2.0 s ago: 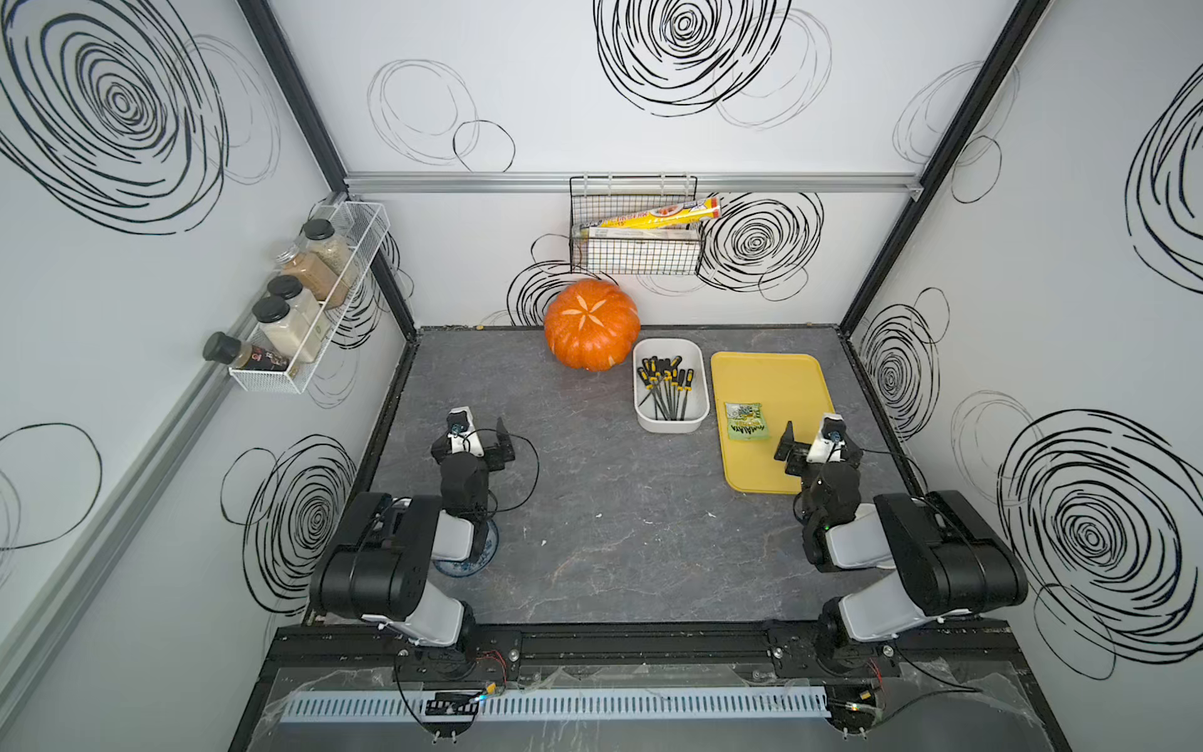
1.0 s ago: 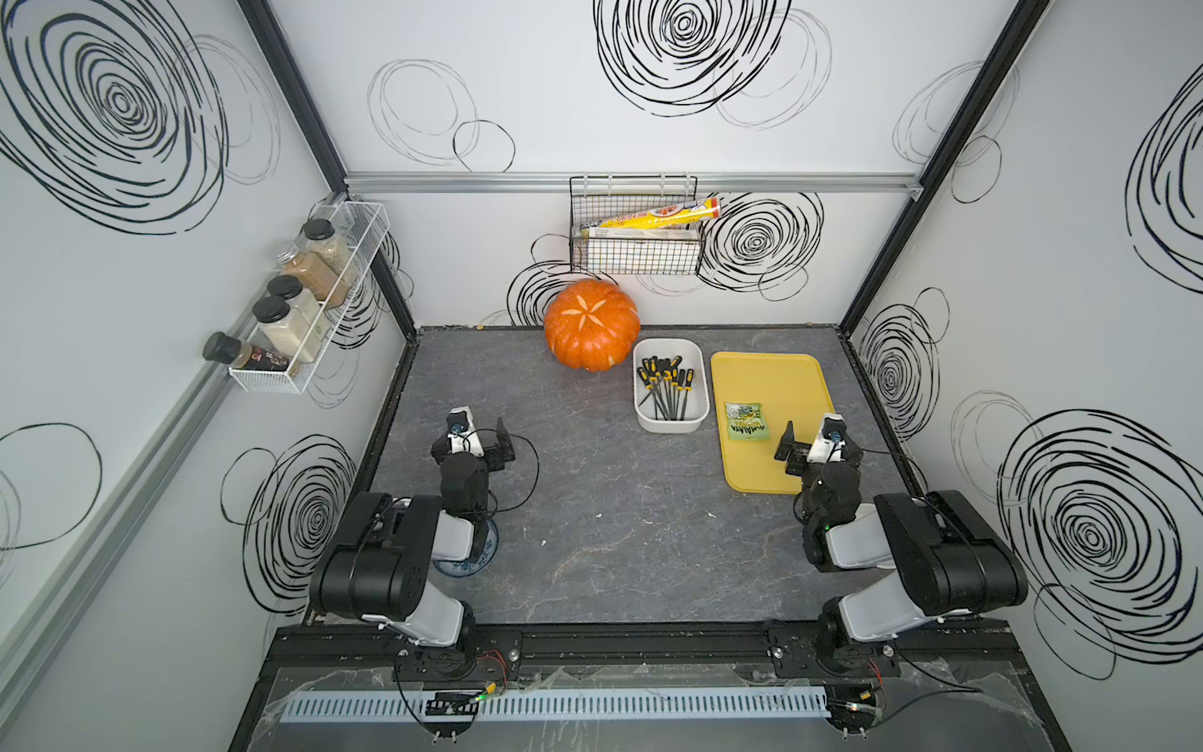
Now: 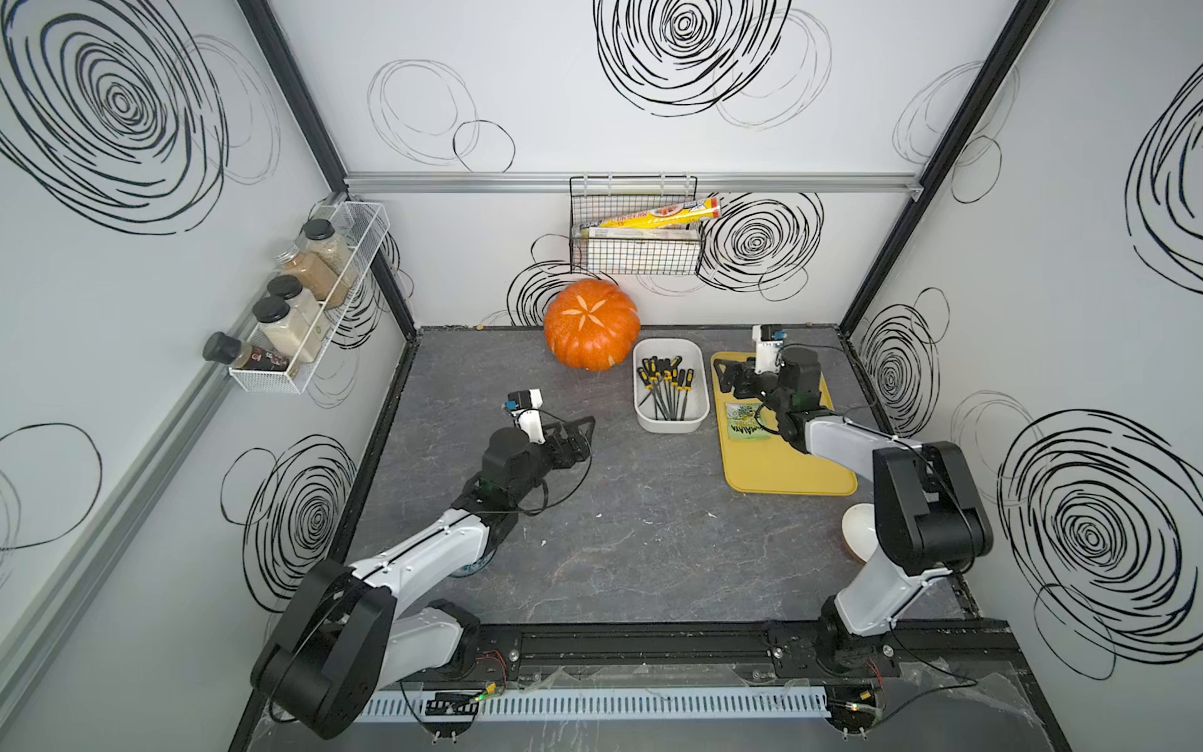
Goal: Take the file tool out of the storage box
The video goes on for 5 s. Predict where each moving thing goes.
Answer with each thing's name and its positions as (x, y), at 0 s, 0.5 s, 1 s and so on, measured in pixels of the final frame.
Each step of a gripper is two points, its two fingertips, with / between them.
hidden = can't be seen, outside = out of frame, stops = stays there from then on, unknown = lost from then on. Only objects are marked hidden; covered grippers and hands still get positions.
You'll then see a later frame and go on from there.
white storage box: (669, 385) (669, 385) (670, 387) (673, 397) (658, 438) (649, 476) (635, 480) stops
file with black and yellow handle: (667, 387) (667, 387) (667, 388) (669, 399) (652, 442) (643, 481) (634, 486) stops
file with black and yellow handle: (660, 387) (660, 387) (660, 388) (662, 400) (645, 444) (635, 485) (624, 489) stops
file with black and yellow handle: (664, 389) (664, 389) (664, 390) (665, 402) (650, 446) (641, 485) (630, 489) stops
robot's left gripper: (561, 424)/(593, 420) (570, 440)/(598, 436) (572, 436)/(601, 433) (574, 436)/(603, 433) (587, 445)/(610, 441) (600, 452)/(617, 450) (594, 450)/(605, 449) (582, 441)/(602, 440) (627, 441)/(648, 447) (629, 453)/(645, 458) (634, 452)/(640, 455)
robot's right gripper: (715, 361)/(746, 360) (691, 370)/(711, 368) (700, 374)/(705, 374) (703, 383)/(705, 383) (689, 422)/(690, 422) (676, 457)/(680, 456) (663, 478)/(670, 476) (663, 474)/(677, 471) (687, 461)/(701, 457) stops

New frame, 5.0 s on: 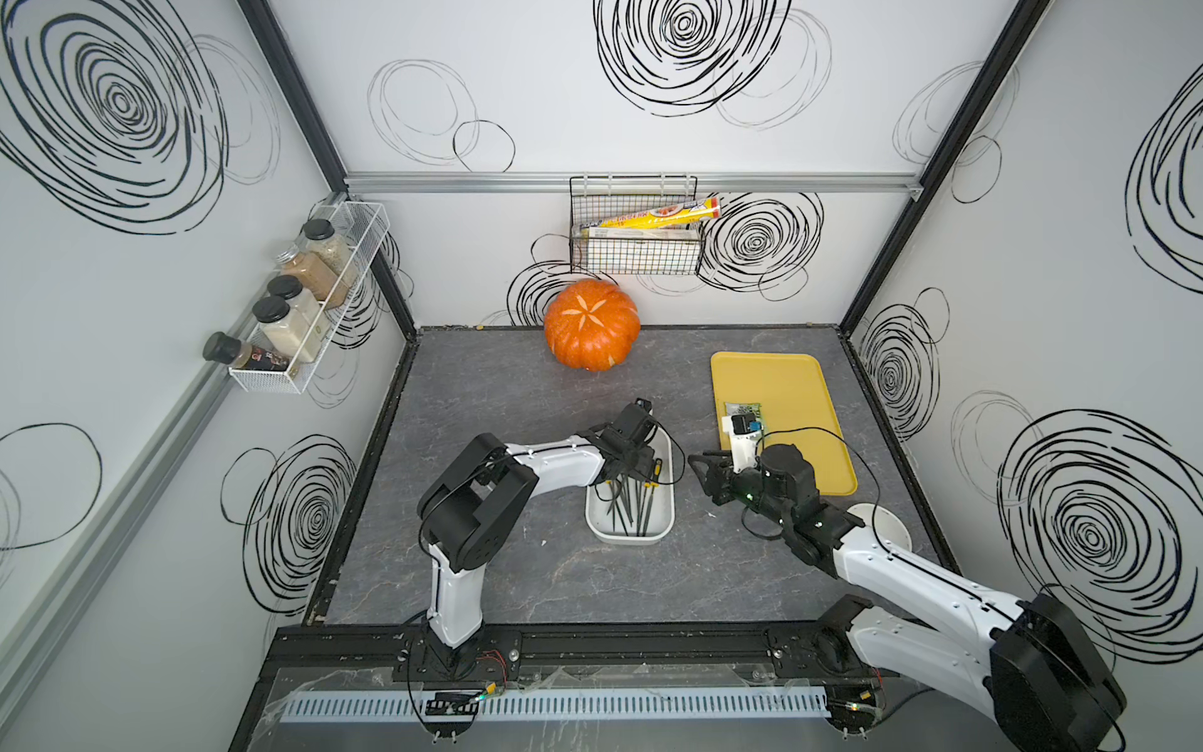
white storage box: (630, 483) (630, 483) (630, 483) (630, 483) (632, 484) (646, 493) (656, 500) (653, 501) (645, 500) (636, 498) (620, 498)
file with black and yellow handle: (630, 487) (632, 482) (634, 478) (643, 476) (648, 478) (647, 494) (649, 503) (646, 505) (640, 503) (632, 502) (616, 502)
file with black and yellow handle: (620, 491) (620, 491) (620, 492) (620, 493) (622, 493) (634, 500) (642, 505) (640, 507) (633, 505) (625, 504) (609, 504)
file with black and yellow handle: (626, 491) (626, 491) (626, 491) (626, 491) (628, 492) (640, 500) (648, 507) (646, 508) (638, 506) (631, 504) (616, 504)
robot's left gripper: (634, 452)/(640, 455) (625, 430)/(630, 431) (648, 442)/(652, 444) (660, 456)/(664, 459) (660, 458)/(664, 462) (611, 436)/(643, 448) (611, 454)/(638, 458) (597, 477)/(621, 479) (593, 467)/(606, 468) (576, 455)/(590, 454) (573, 453)/(589, 451)
robot's right gripper: (688, 459)/(702, 455) (664, 473)/(674, 466) (647, 490)/(650, 480) (642, 490)/(644, 484) (643, 486)/(644, 486) (670, 473)/(671, 472) (671, 491)/(672, 491) (713, 454)/(715, 454) (707, 511)/(709, 511) (673, 514)/(674, 514) (658, 515)/(660, 516)

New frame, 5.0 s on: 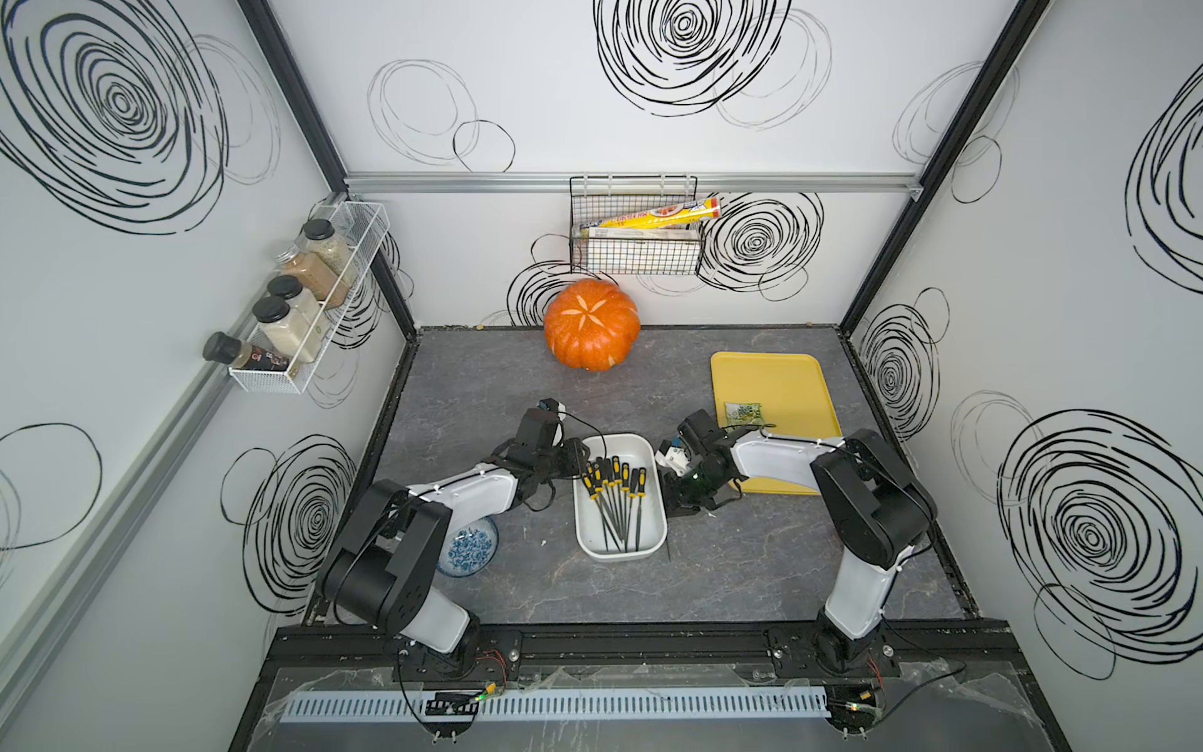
robot's left gripper: (573, 452)/(588, 450) (577, 456)/(593, 453) (565, 441)/(584, 439) (592, 469)/(612, 471) (590, 470)/(608, 472) (593, 467)/(610, 469) (599, 468)/(607, 469) (616, 444)/(624, 445) stops
robot's right gripper: (658, 516)/(659, 516) (656, 507)/(665, 507) (661, 483)/(670, 482) (692, 454)/(699, 453) (687, 450)/(694, 448) (685, 451)/(693, 449) (685, 451)/(693, 450) (663, 460)/(669, 456) (623, 505)/(623, 499) (609, 506)/(609, 504) (607, 504)/(607, 504)

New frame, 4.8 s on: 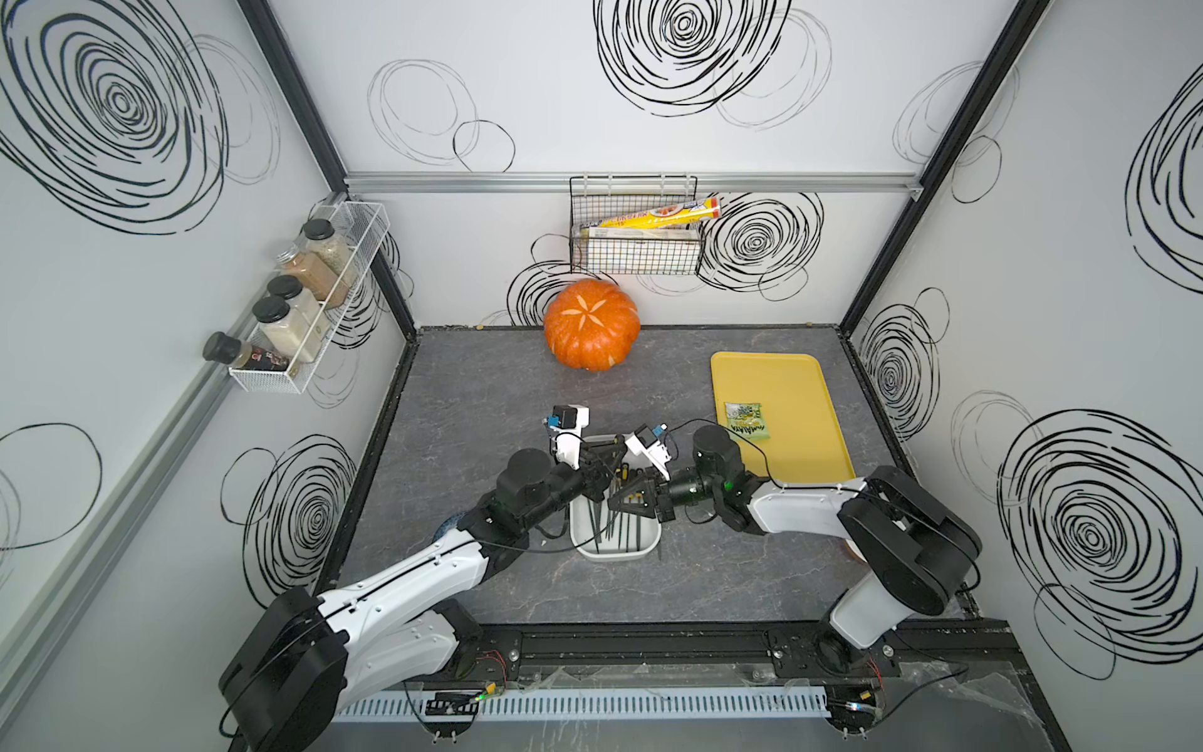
file with black and yellow handle: (615, 483) (617, 483) (657, 493) (690, 505) (677, 513) (670, 515) stops
robot's left gripper: (620, 445)/(627, 448) (590, 436)/(626, 452) (574, 439)/(613, 449) (583, 442)/(624, 452) (586, 446)/(627, 457) (591, 449)/(633, 460) (595, 456)/(631, 464) (603, 472)/(620, 475) (607, 465)/(614, 467) stops
robot's right gripper: (608, 506)/(608, 505) (607, 504)/(607, 503) (673, 465)/(674, 465) (689, 529)/(690, 529) (676, 531)/(677, 532) (672, 531)/(674, 531) (670, 527)/(677, 527) (675, 484)/(682, 482) (674, 476)/(681, 474) stops

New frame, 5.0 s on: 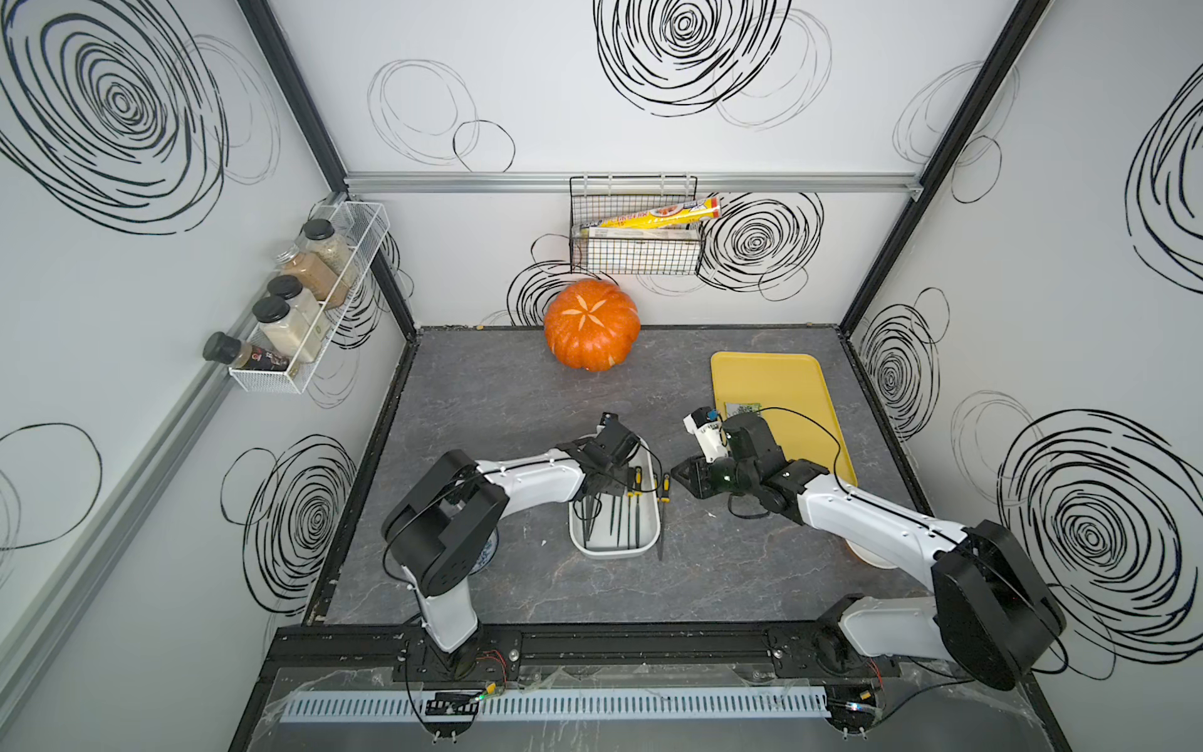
file with black and yellow handle: (603, 493) (607, 468) (620, 474) (622, 476) (628, 477) (684, 494) (685, 509) (686, 521) (676, 519) stops
robot's left gripper: (603, 470)/(608, 471) (610, 445)/(614, 446) (624, 451)/(627, 454) (627, 457)/(630, 459) (615, 449)/(641, 467) (597, 445)/(629, 461) (590, 446)/(627, 457) (589, 451)/(626, 460) (589, 451)/(626, 461) (589, 451)/(627, 460) (597, 468)/(620, 470)
robot's right gripper: (672, 473)/(678, 471) (654, 481)/(659, 476) (622, 505)/(623, 498) (614, 498)/(614, 495) (616, 496)/(616, 496) (681, 507)/(682, 507) (700, 531)/(701, 530) (686, 533)/(687, 533) (676, 530)/(678, 530) (674, 528)/(681, 529) (681, 487)/(689, 486)

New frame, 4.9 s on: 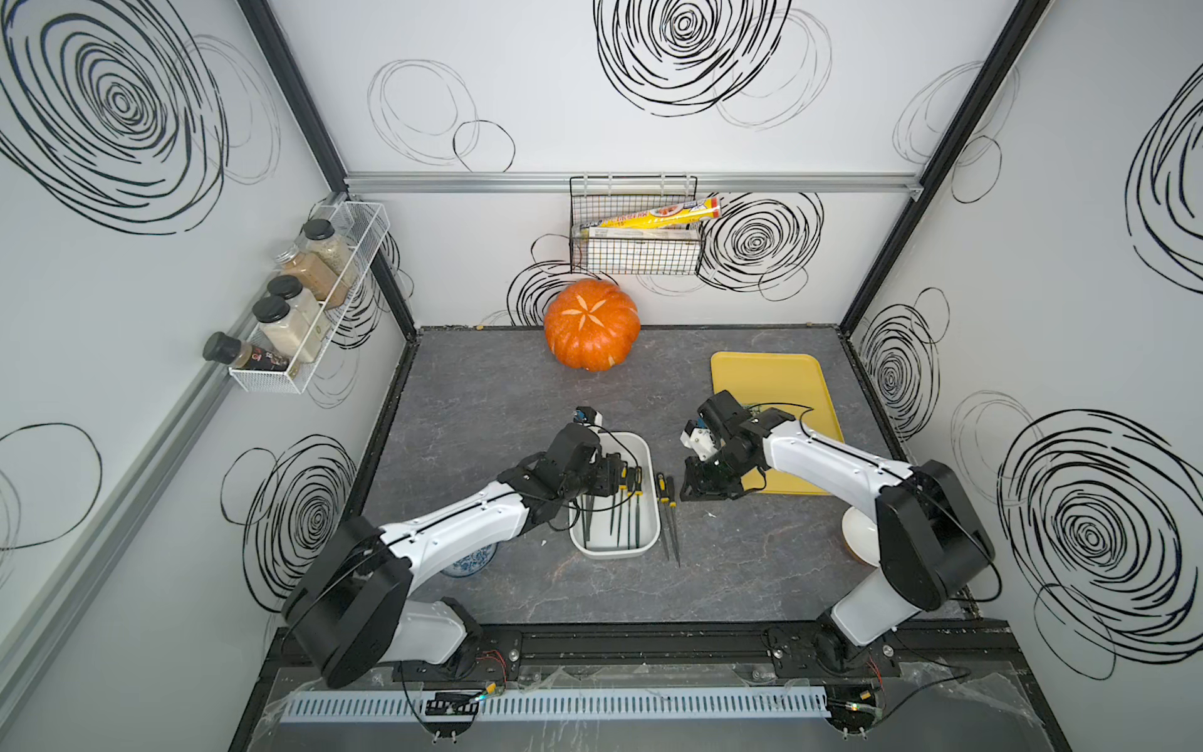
file with black and yellow handle: (613, 496) (613, 496) (613, 496) (614, 493) (613, 486) (613, 485) (613, 485) (613, 485) (613, 475) (618, 469) (622, 473)
robot's left gripper: (595, 462)/(622, 464) (604, 469)/(620, 471) (601, 461)/(615, 463) (611, 460)/(620, 461) (607, 455)/(622, 458) (603, 462)/(616, 464) (604, 464)/(616, 467) (611, 462)/(617, 463) (609, 458)/(615, 459) (619, 449)/(624, 451) (626, 454)/(629, 457)
robot's right gripper: (681, 498)/(690, 498) (680, 479)/(688, 478) (682, 478)/(689, 476) (681, 484)/(689, 482) (681, 484)/(688, 482) (681, 485)/(688, 484) (680, 487)/(687, 485) (680, 488)/(687, 486) (677, 488)/(685, 486) (646, 499)/(650, 492) (620, 511)/(621, 502)

